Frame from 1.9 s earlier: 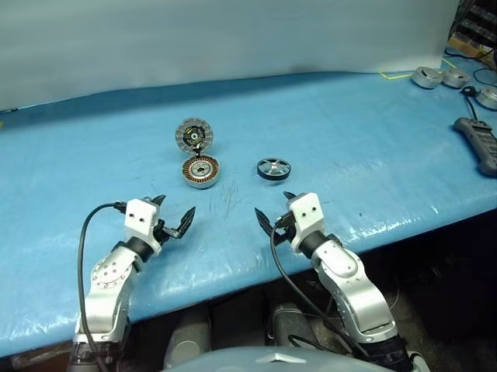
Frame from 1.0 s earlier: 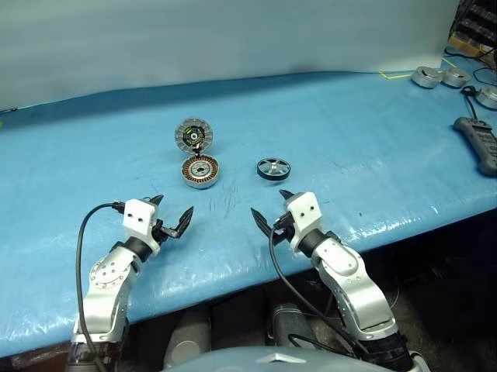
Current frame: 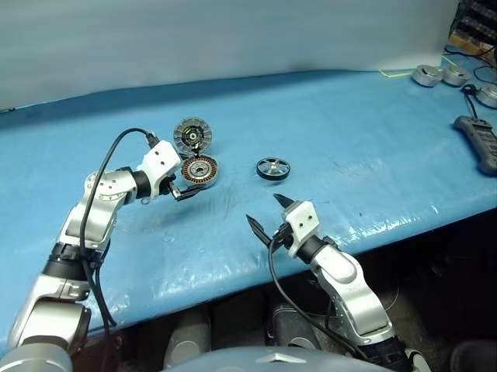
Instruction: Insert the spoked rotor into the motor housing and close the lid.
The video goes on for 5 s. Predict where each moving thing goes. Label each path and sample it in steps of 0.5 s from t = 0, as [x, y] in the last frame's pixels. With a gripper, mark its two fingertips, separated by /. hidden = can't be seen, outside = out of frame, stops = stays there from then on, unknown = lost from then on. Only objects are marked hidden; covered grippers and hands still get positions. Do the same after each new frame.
motor housing with copper coils: [200, 171] [199, 172] [199, 172] [199, 172] [199, 172] [196, 176] [188, 192] [178, 210] [182, 218] [187, 220] [190, 218]
round silver motor lid: [193, 136] [192, 136] [192, 136] [192, 136] [192, 136] [189, 138] [179, 153] [168, 170] [171, 177] [180, 179] [182, 178]
left gripper: [186, 161]/[206, 185] [195, 158]/[199, 188] [194, 159]/[193, 190] [201, 163]/[196, 194] [199, 163]/[194, 194] [198, 165]/[193, 194] [190, 181]/[184, 209] [181, 199]/[173, 228] [185, 207]/[178, 238] [183, 209]/[182, 243] [168, 209]/[181, 236]
right gripper: [246, 215]/[273, 194] [244, 219]/[271, 199] [240, 220]/[267, 201] [239, 226]/[265, 205] [240, 227]/[265, 206] [241, 224]/[267, 204] [239, 222]/[265, 203] [236, 220]/[262, 202] [235, 220]/[261, 202] [234, 221]/[259, 202] [232, 224]/[257, 203]

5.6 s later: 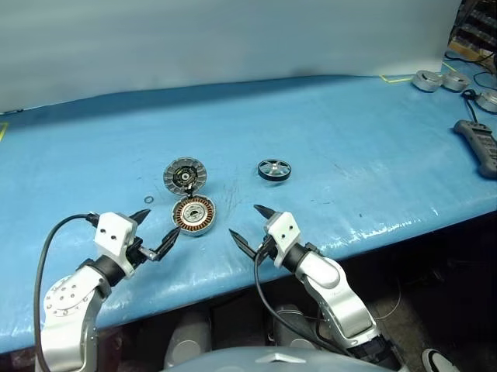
small dark washer: [148, 199] [147, 201] [148, 201] [156, 207] [174, 224] [199, 211] [196, 212] [193, 214] stops
left gripper: [151, 209]/[180, 227] [135, 195]/[167, 201] [137, 197]/[167, 200] [153, 206]/[163, 208] [170, 222]/[177, 226] [195, 207]/[203, 214] [192, 208]/[201, 215] [189, 208]/[198, 217] [175, 226]/[179, 229] [175, 229]/[180, 231] [182, 228]/[186, 230]
right gripper: [229, 229]/[254, 205] [228, 232]/[252, 207] [229, 230]/[254, 207] [231, 229]/[257, 206] [233, 230]/[257, 207] [230, 233]/[254, 209] [226, 239]/[248, 213] [221, 245]/[243, 217] [222, 223]/[237, 207] [191, 219]/[193, 215] [188, 219]/[190, 215]

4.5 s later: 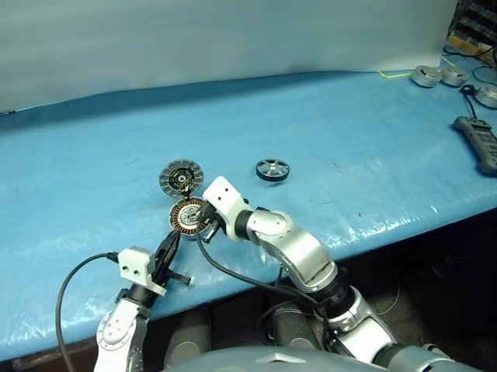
round silver motor lid: [181, 178] [180, 178] [179, 179] [178, 179] [179, 179] [176, 179] [171, 181] stops
spoked rotor: [273, 170] [272, 170] [270, 169] [269, 169] [271, 169] [269, 169] [269, 168] [269, 169] [269, 171] [265, 172] [219, 185]
left gripper: [175, 229]/[180, 231] [182, 228]/[186, 230] [177, 231]/[182, 232] [172, 234]/[177, 236] [174, 231]/[179, 232] [173, 228]/[177, 230] [175, 232]/[178, 236] [171, 229]/[174, 232] [169, 233]/[172, 236] [171, 234]/[173, 236] [170, 238]/[173, 241]
right gripper: [191, 219]/[193, 215] [188, 219]/[190, 215] [185, 219]/[187, 215] [184, 219]/[186, 215] [186, 213]/[187, 210] [236, 192]/[237, 187] [271, 174]/[270, 164] [265, 174]/[266, 164] [264, 172]/[266, 167] [262, 174]/[263, 169] [217, 190]/[219, 184]

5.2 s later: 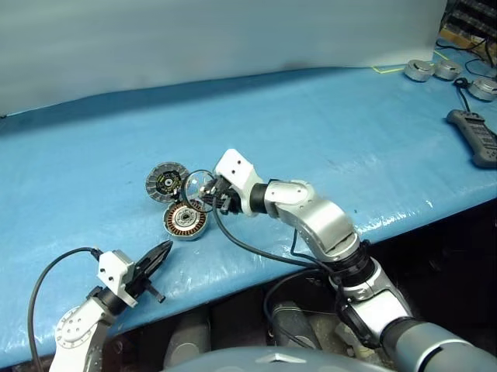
spoked rotor: [201, 191] [191, 201] [188, 205] [186, 209] [184, 212] [182, 215] [180, 217] [180, 218] [181, 217] stops
left gripper: [169, 240]/[172, 243] [169, 240]/[172, 242] [169, 239]/[172, 241] [169, 237]/[172, 239] [170, 237]/[173, 240] [170, 238]/[173, 240] [170, 238]/[173, 240] [171, 239]/[174, 241] [172, 239]/[175, 241] [158, 226]/[162, 228] [140, 200]/[144, 201]
right gripper: [200, 196]/[201, 191] [191, 206]/[192, 200] [188, 210]/[190, 204] [186, 213]/[187, 208] [184, 214]/[186, 209] [182, 215]/[184, 211] [180, 216]/[182, 212] [177, 217]/[179, 213] [167, 217]/[169, 213] [191, 225]/[193, 222] [219, 235]/[220, 232]

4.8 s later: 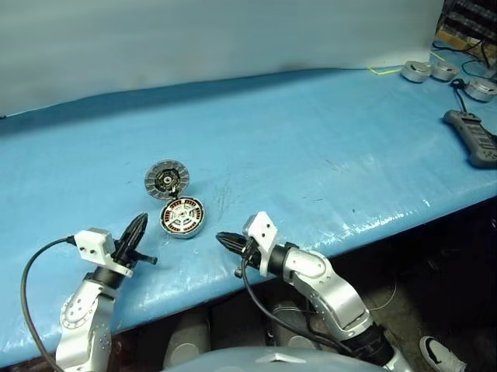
round silver motor lid: [167, 180] [169, 180] [174, 181] [179, 189] [185, 203] [189, 211] [190, 211] [189, 212] [189, 212] [182, 215] [185, 214]
left gripper: [144, 213]/[148, 215] [141, 184]/[145, 185] [163, 171]/[168, 173] [180, 175]/[185, 177] [184, 188]/[187, 191] [181, 191]/[184, 194] [154, 199]/[158, 201] [172, 232]/[176, 234] [173, 236]/[177, 237] [170, 238]/[173, 239] [171, 238]/[174, 239]
right gripper: [216, 236]/[217, 233] [220, 234]/[221, 231] [213, 235]/[214, 232] [210, 234]/[212, 231] [220, 225]/[222, 222] [232, 205]/[235, 202] [229, 181]/[231, 178] [193, 225]/[207, 196] [183, 225]/[198, 198] [177, 226]/[191, 200] [180, 225]/[193, 199]

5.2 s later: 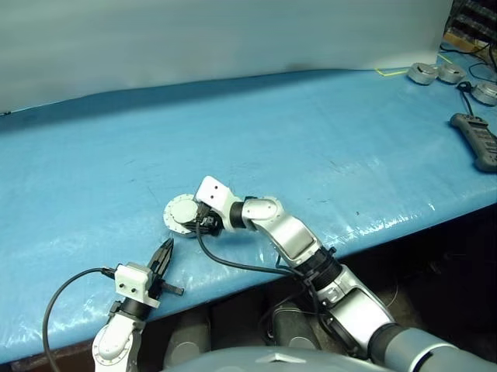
left gripper: [171, 238]/[174, 239] [172, 237]/[176, 239] [171, 237]/[175, 239] [171, 237]/[174, 239] [170, 237]/[173, 238] [164, 234]/[168, 236] [159, 231]/[163, 233] [161, 224]/[165, 226] [167, 212]/[170, 215] [172, 200]/[175, 204] [175, 203]/[177, 207]
right gripper: [181, 225]/[194, 199] [180, 220]/[194, 195] [169, 220]/[186, 194] [161, 219]/[176, 203] [165, 219]/[172, 214] [168, 219]/[173, 215] [170, 219]/[174, 215] stops

